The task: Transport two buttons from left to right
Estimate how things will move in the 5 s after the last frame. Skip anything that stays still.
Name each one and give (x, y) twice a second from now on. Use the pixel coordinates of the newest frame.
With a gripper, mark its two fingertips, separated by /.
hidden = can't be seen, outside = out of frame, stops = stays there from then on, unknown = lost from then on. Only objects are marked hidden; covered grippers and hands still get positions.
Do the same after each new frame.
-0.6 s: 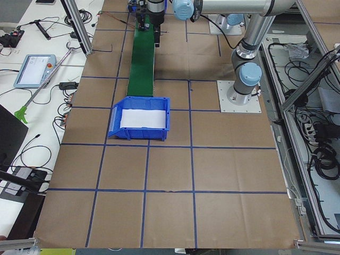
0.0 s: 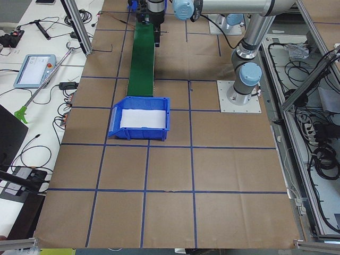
robot's right gripper: (144, 23)/(145, 20) outside outside outside outside (141, 0)/outside (143, 2)/outside (144, 2)/outside outside outside outside

